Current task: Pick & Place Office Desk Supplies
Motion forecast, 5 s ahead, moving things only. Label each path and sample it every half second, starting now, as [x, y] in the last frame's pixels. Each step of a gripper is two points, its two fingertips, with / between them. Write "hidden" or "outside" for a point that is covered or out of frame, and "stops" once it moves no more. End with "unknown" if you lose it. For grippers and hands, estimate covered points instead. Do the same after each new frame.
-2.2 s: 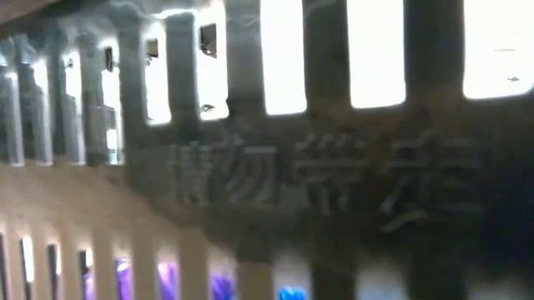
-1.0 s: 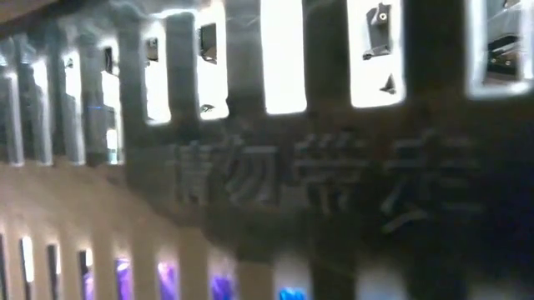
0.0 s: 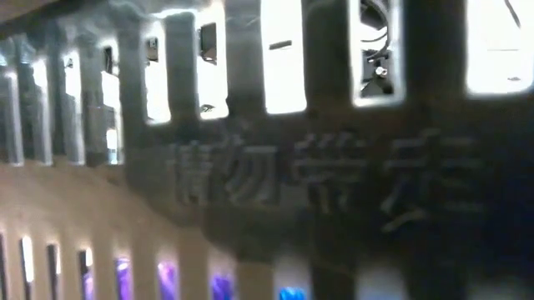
left gripper: [219, 65]/[219, 60] [219, 65]/[219, 60] [219, 64]/[219, 59] [218, 63]/[218, 58] [213, 82]/[214, 75] [209, 84]/[212, 78] [207, 83]/[209, 77] [205, 82]/[207, 77] outside outside outside
right gripper: [270, 48]/[270, 45] [269, 39]/[269, 35] [342, 104]/[338, 98] [273, 47]/[270, 41] [255, 35]/[255, 22] [255, 32]/[255, 17] [256, 30]/[256, 17] [267, 31]/[267, 20] [320, 42]/[317, 34] [361, 52]/[357, 46] [366, 59]/[360, 53]

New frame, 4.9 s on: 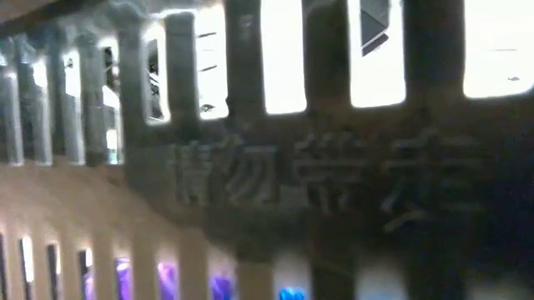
left gripper: outside [205, 93]/[209, 88] [214, 49]/[215, 43] [174, 78]/[175, 72] [159, 89]/[159, 83] [159, 89]/[159, 83] [159, 89]/[159, 83] [159, 88]/[159, 82] [156, 83]/[157, 77] [152, 76]/[154, 70] [148, 69]/[151, 63]
right gripper: [360, 57]/[357, 50] [387, 69]/[373, 65] [367, 22]/[361, 17] [365, 24]/[361, 14] [364, 36]/[362, 25] [362, 49]/[362, 41] [405, 52]/[405, 43] [390, 27]/[388, 20] outside outside outside

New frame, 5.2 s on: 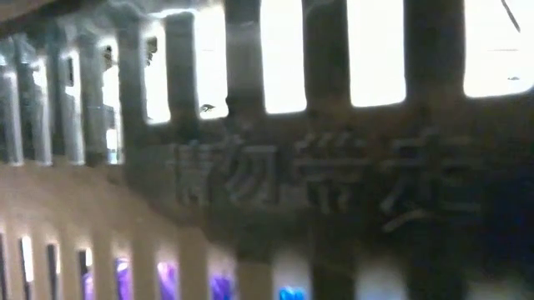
left gripper: [147, 67]/[150, 60] [169, 77]/[171, 67] [191, 88]/[192, 75] [204, 94]/[204, 79] outside outside outside outside outside outside outside
right gripper: outside outside outside outside outside [362, 45]/[358, 38] [363, 46]/[358, 39] [363, 48]/[359, 41] [364, 51]/[360, 44] [367, 59]/[363, 53] [370, 61]/[364, 57]

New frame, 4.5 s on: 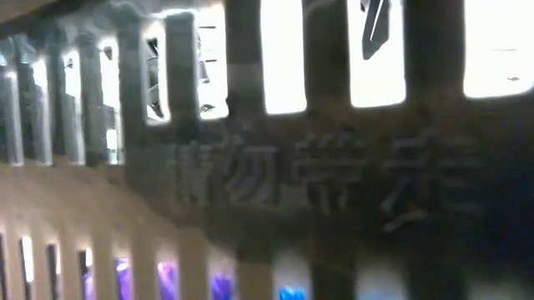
right gripper: [367, 59]/[363, 53] [370, 61]/[364, 57] [371, 62]/[365, 58] [373, 63]/[366, 59] [374, 64]/[366, 60] [371, 62]/[365, 57] [368, 59]/[363, 54] [365, 57]/[361, 51] [365, 57]/[362, 51] [369, 55]/[363, 51] [361, 101]/[353, 93]

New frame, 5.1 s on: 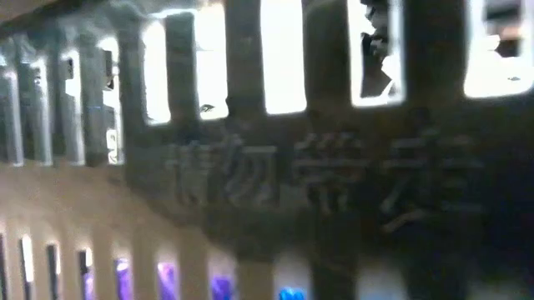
brown slotted plastic basket: hidden hidden hidden hidden hidden hidden hidden hidden [349, 73] [327, 72] [297, 95]
right gripper: [359, 112]/[350, 104] [328, 109]/[295, 64] [281, 80]/[285, 37] [270, 89]/[279, 48] [270, 95]/[277, 58] [305, 97]/[307, 72] [364, 103]/[357, 92] [370, 72]/[361, 64] [355, 43]/[348, 35] [335, 41]/[328, 36] [305, 67]/[300, 63]

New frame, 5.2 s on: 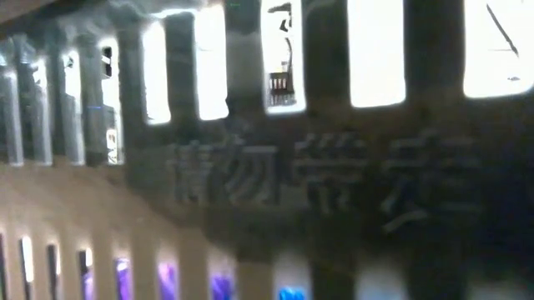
right gripper: [292, 75]/[288, 71] [284, 71]/[279, 65] [279, 63]/[274, 58] [281, 65]/[273, 59] [282, 66]/[273, 60] [276, 56]/[269, 49] [270, 43]/[265, 35] [279, 71]/[271, 62] [287, 89]/[278, 82] [297, 110]/[286, 103] [305, 125]/[292, 118]

